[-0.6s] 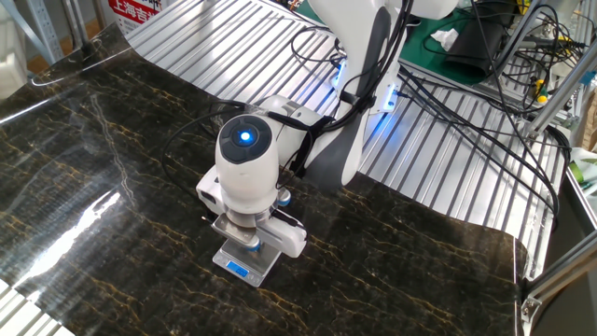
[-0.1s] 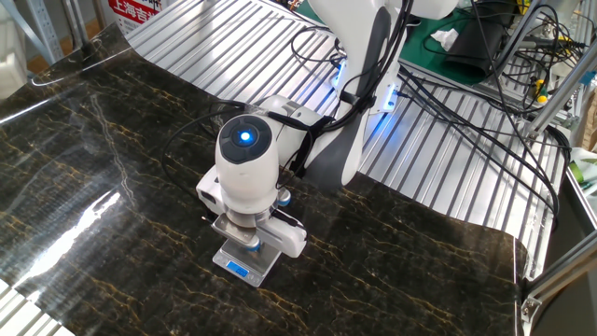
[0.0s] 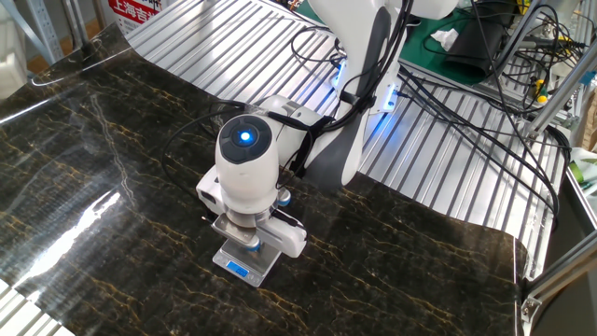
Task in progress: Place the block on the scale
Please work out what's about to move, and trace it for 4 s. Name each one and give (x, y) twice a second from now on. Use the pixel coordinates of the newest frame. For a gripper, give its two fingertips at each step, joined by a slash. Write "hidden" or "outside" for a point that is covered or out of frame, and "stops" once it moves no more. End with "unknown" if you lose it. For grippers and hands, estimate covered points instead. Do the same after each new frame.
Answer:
gripper: (252, 244)/(258, 247) (252, 244)/(258, 247) (252, 244)/(258, 247) (252, 244)/(258, 247) (240, 234)/(275, 254) (246, 225)/(281, 245) (249, 217)/(284, 238) (246, 214)/(281, 235) (234, 197)/(270, 218)

